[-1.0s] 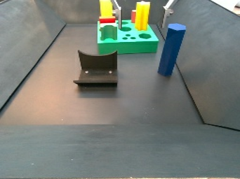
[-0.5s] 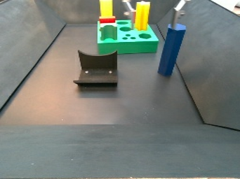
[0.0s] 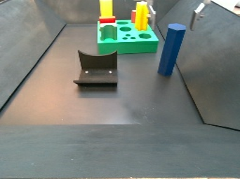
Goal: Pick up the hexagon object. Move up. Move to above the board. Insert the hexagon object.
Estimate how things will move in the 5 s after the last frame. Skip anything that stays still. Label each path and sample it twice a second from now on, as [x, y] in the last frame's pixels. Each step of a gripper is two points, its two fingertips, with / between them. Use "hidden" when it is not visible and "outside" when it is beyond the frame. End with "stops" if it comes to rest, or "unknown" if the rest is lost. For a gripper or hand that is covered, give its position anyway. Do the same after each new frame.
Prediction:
blue hexagonal peg: [171, 50] [171, 50] [173, 48] [172, 47] [177, 36] [183, 25] [188, 14] [196, 8] [203, 2] [197, 0] hidden
gripper: [156, 29]/[189, 29] [164, 37]/[195, 38] [168, 38]/[181, 39] [166, 36]/[179, 37] [168, 33]/[181, 34] [172, 18]/[186, 19] outside outside outside outside outside

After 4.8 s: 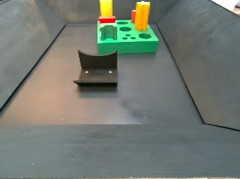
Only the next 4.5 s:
blue hexagonal peg: hidden hidden hidden [146, 2] [151, 16] [146, 16] [145, 16] [148, 17] [151, 16] [152, 21]
gripper: outside outside outside outside [145, 3]/[156, 3] [139, 3]/[149, 3] [139, 3]/[149, 3] [144, 4]/[154, 4] [145, 4]/[155, 4] [147, 13]/[157, 13]

